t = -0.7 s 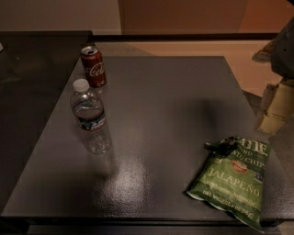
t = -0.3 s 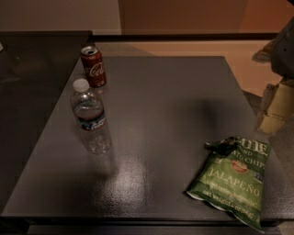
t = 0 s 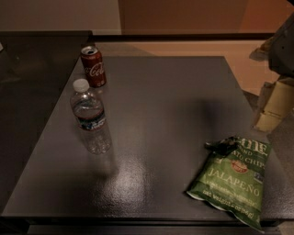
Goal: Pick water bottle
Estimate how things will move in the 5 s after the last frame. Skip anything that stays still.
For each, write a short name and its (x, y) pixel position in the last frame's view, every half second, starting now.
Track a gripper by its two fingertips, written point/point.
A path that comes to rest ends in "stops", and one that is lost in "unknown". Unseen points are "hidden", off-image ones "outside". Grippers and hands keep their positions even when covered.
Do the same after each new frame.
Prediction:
clear plastic water bottle: (91, 117) (91, 117) (91, 117) (91, 117) (91, 117) (91, 117) (91, 117) (91, 117) (91, 117) (91, 112) (94, 99)
robot gripper: (257, 134)/(251, 56) (229, 132)/(227, 55) (198, 131)/(200, 54) (170, 130)/(172, 56) (145, 130)/(145, 61) (125, 133)/(124, 67) (113, 137)/(110, 73) (101, 141)/(96, 78) (89, 136)/(90, 90) (83, 125)/(88, 95) (85, 111)/(90, 82)

